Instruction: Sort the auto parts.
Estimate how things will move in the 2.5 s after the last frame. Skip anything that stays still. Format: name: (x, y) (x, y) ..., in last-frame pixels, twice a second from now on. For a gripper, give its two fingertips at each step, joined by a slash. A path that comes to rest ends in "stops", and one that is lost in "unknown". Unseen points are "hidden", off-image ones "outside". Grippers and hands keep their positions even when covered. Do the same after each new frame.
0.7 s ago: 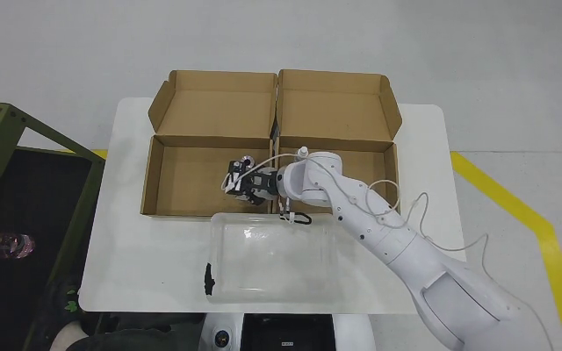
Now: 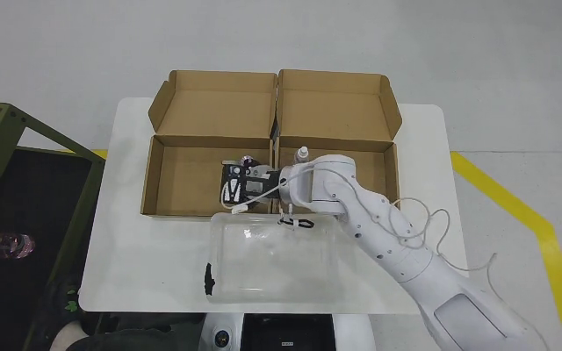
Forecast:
robot's right gripper: (224, 206)/(228, 164) (255, 218)/(266, 166) (319, 213)/(347, 167) (364, 219)/(409, 178) (393, 220)/(446, 182) (393, 219)/(447, 181)

